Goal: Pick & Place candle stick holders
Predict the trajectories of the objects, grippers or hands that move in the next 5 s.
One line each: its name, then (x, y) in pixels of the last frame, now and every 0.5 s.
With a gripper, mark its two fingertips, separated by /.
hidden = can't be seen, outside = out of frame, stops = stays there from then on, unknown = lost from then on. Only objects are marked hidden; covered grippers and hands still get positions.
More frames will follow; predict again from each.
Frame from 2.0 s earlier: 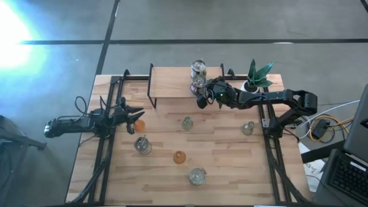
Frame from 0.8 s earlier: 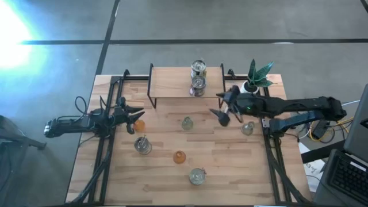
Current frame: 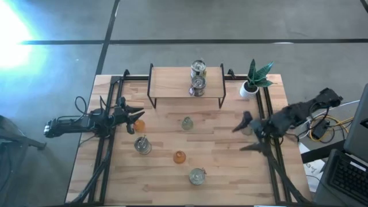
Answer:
clear glass candle holder: (197, 176) (197, 176) (197, 176) (197, 176) (195, 177) (185, 179) (178, 179) stops
robot's right gripper: (240, 149)/(233, 132) (226, 166)/(223, 150) (216, 180)/(213, 163) (210, 182)/(207, 166) (206, 182)/(204, 172) (192, 182)/(191, 172) (190, 176)/(190, 166) (214, 155)/(216, 148) (227, 138)/(232, 133) (233, 141)/(239, 139) (241, 136)/(248, 134)

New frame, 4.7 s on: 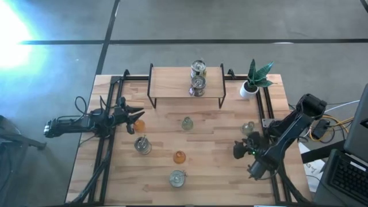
green glass candle holder: (248, 128) (248, 128) (248, 128) hidden hidden hidden hidden hidden (251, 108) (248, 96) (238, 86)
robot's right gripper: (235, 142)/(241, 140) (243, 134)/(250, 132) (243, 134)/(250, 132) (242, 128)/(250, 128) (242, 122)/(250, 123) (242, 120)/(249, 121) (242, 118)/(250, 119) (243, 116)/(246, 116) (243, 112)/(247, 112) (246, 94)/(250, 93) (237, 84)/(240, 81)

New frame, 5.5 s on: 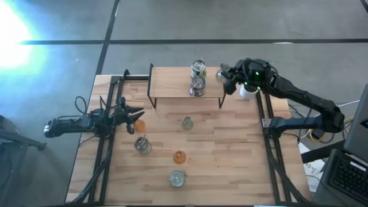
green glass candle holder: (223, 74) (214, 69) stops
robot's right gripper: (222, 72)/(224, 69) (213, 66)/(215, 64) (211, 66)/(213, 64) (211, 68)/(213, 66) (211, 68)/(213, 66) (210, 70)/(214, 67) (209, 71)/(216, 65) (212, 66)/(219, 60) (220, 76)/(226, 66) (219, 101)/(226, 90) (206, 118)/(213, 109)

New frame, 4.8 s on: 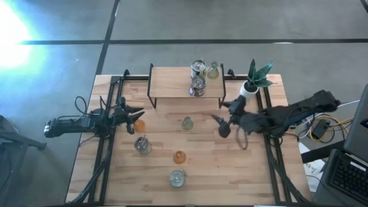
green glass candle holder: (187, 124) (187, 124) (187, 124) (187, 124) (188, 123) (192, 119) (206, 105) (215, 93) (215, 87) (214, 84) (214, 84)
robot's right gripper: (212, 113)/(219, 103) (200, 125)/(207, 116) (190, 133)/(196, 124) (186, 128)/(192, 120) (182, 123)/(188, 117) (188, 116)/(190, 113) (206, 101)/(209, 98) (212, 88)/(215, 85) (211, 82)/(214, 80) stops

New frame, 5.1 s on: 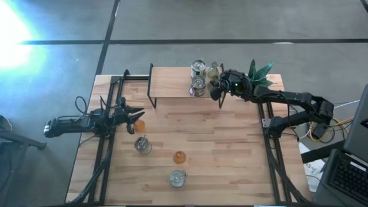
robot's right gripper: (210, 82)/(214, 78) (210, 81)/(215, 76) (208, 81)/(217, 73) (215, 76)/(224, 66) (236, 106)/(239, 94) (249, 114)/(249, 104) (238, 117)/(239, 109) (236, 112)/(239, 106) stops

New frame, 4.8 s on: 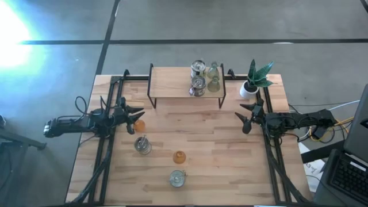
robot's left gripper: (144, 109)/(145, 112) (144, 109)/(145, 112) (139, 102)/(139, 105) (134, 98)/(135, 101) (156, 120)/(155, 123) (162, 140)/(160, 144) (168, 147)/(165, 154) (168, 146)/(167, 161) (169, 155)/(168, 170) (170, 163)/(167, 178) (170, 161)/(169, 176)

